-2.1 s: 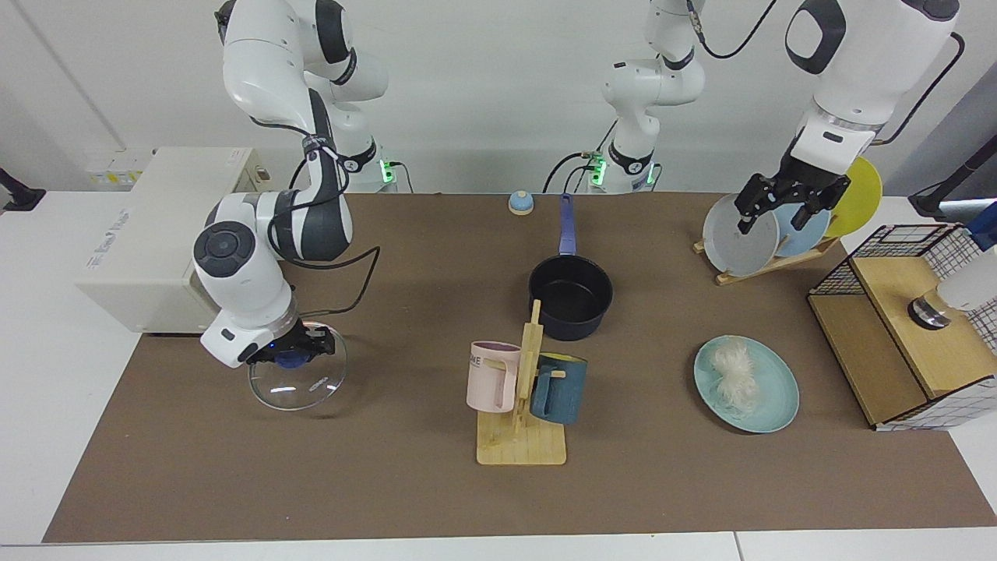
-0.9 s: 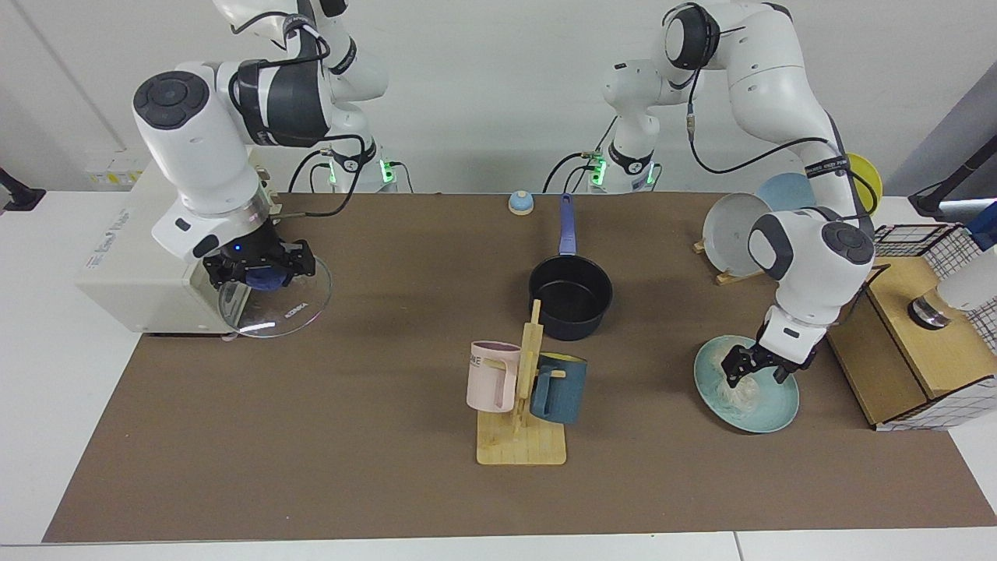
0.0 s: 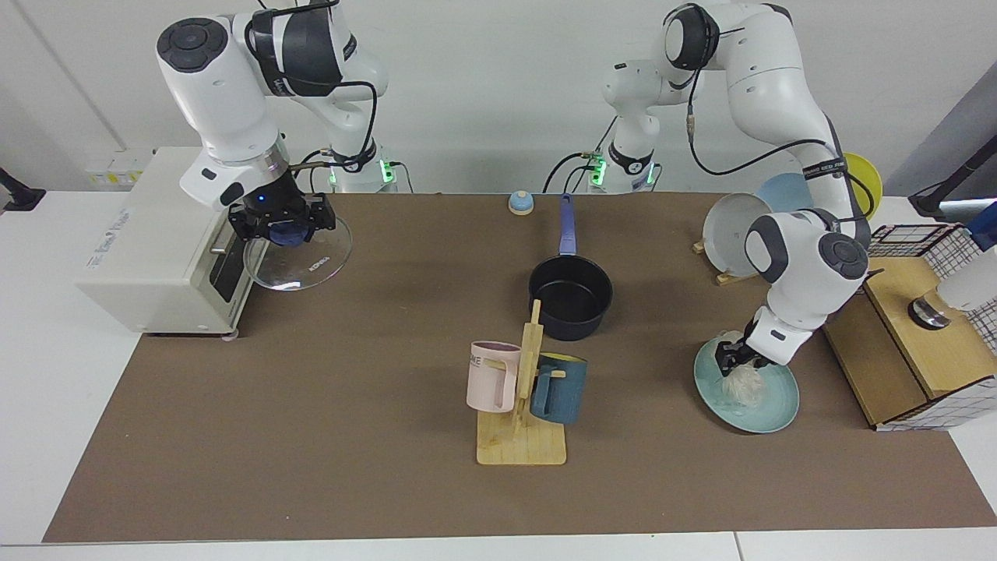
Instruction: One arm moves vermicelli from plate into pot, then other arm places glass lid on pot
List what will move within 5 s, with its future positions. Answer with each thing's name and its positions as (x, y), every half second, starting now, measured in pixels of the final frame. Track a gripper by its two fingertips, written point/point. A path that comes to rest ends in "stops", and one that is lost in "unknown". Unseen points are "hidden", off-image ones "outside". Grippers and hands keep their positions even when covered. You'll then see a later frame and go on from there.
glass lid with blue knob: (296, 249) (293, 243) (296, 248) (311, 246) (373, 239) (409, 235) (427, 240) (487, 248) (547, 257) (566, 277) (570, 289)
white vermicelli bundle: (742, 377) (749, 329) (633, 275) (593, 275) (573, 285) (568, 292) (562, 293) stops
robot's left gripper: (725, 372)/(748, 370) (728, 318)/(752, 313) (605, 267)/(627, 263) (580, 269)/(600, 265) (558, 281)/(577, 278) (557, 288)/(585, 284) (613, 274)/(655, 266) (730, 244)/(778, 238) (742, 242)/(790, 239) (718, 241)/(766, 242) (718, 241)/(767, 242)
robot's right gripper: (286, 248)/(311, 245) (281, 242)/(306, 239) (284, 247)/(310, 244) (290, 247)/(316, 244) (374, 234)/(399, 231) (397, 232)/(421, 230) (411, 235)/(434, 234) (481, 243)/(504, 245) (541, 252)/(562, 256) (557, 269)/(577, 274) (563, 286)/(582, 292)

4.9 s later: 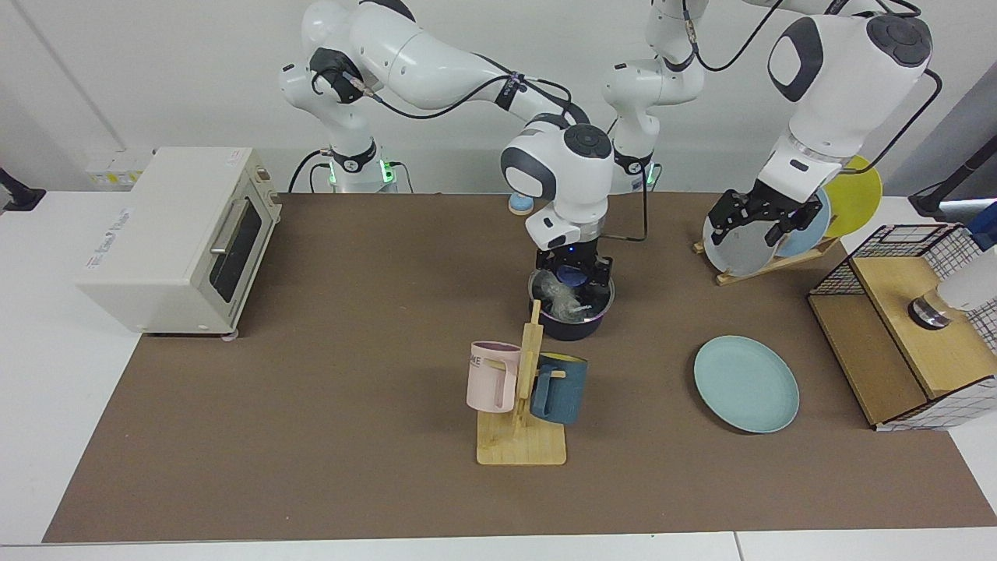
robot's right gripper: (562, 285)/(582, 291) (561, 279)/(580, 285) (561, 277)/(580, 282) (562, 278)/(581, 284) (561, 279)/(580, 285) (564, 281)/(583, 288) (560, 282)/(579, 289) (557, 273)/(592, 284) (554, 245)/(598, 255) (521, 236)/(570, 239) (422, 247)/(478, 246)

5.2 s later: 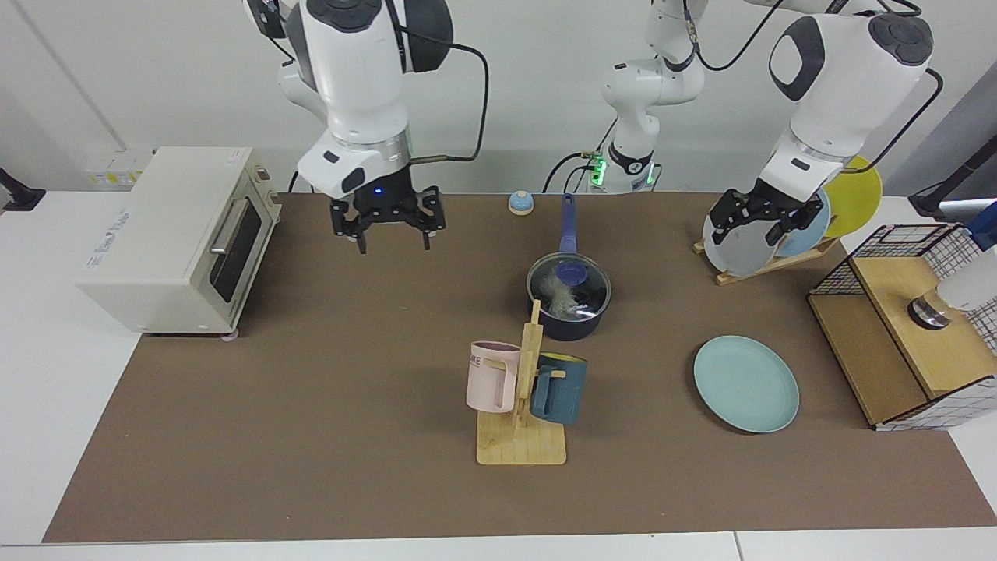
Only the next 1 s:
robot's right gripper: (364, 250)/(423, 246) (242, 242)/(302, 238) (204, 188)/(265, 183)

